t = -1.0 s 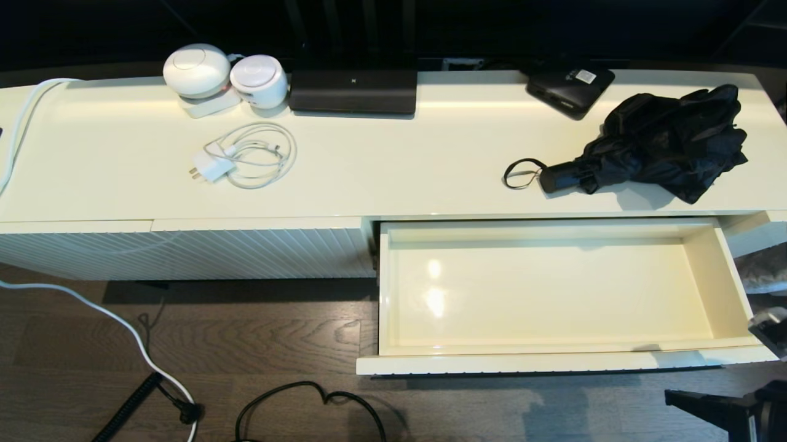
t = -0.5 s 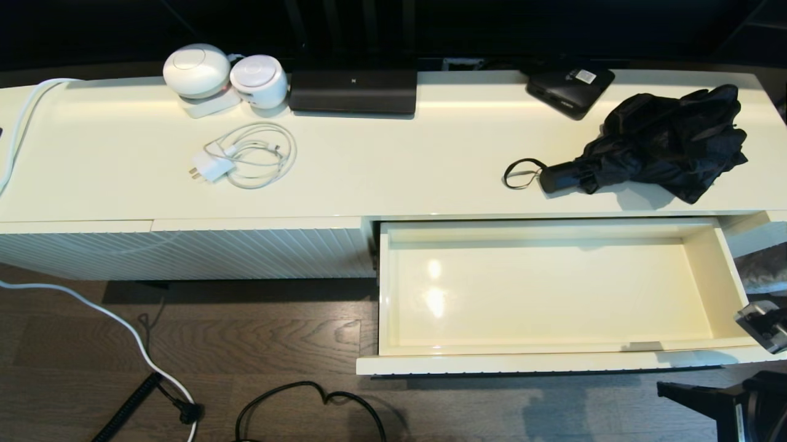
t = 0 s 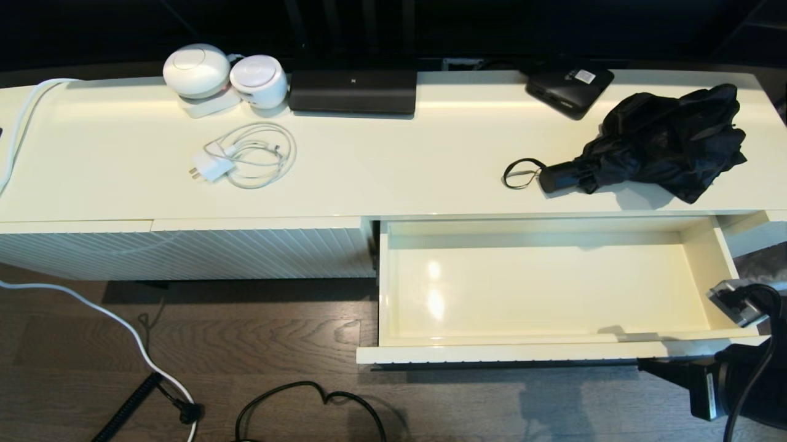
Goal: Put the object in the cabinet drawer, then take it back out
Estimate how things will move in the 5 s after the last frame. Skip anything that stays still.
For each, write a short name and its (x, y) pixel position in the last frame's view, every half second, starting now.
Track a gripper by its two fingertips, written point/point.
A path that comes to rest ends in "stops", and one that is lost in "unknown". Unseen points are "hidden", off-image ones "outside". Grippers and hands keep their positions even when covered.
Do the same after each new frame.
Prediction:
cream cabinet drawer with black handle: (559, 289) (557, 262) (554, 241) (553, 224) (551, 211) (550, 202) (549, 198) (549, 195) stops
robot's right gripper: (637, 364)/(638, 364) (627, 332)/(629, 332) (614, 299)/(615, 299) (611, 277)/(612, 277) (611, 259)/(612, 259) (591, 253)/(592, 253) (584, 244)/(585, 244) (577, 235)/(578, 235) (579, 238)/(580, 238) (631, 260)/(632, 260) (750, 306)/(752, 306)

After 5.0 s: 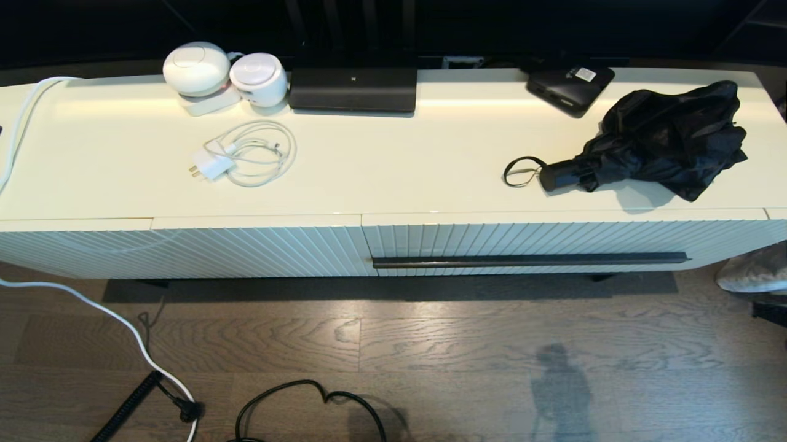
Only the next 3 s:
robot's right gripper: (750, 306)/(752, 306) outside outside outside outside outside outside

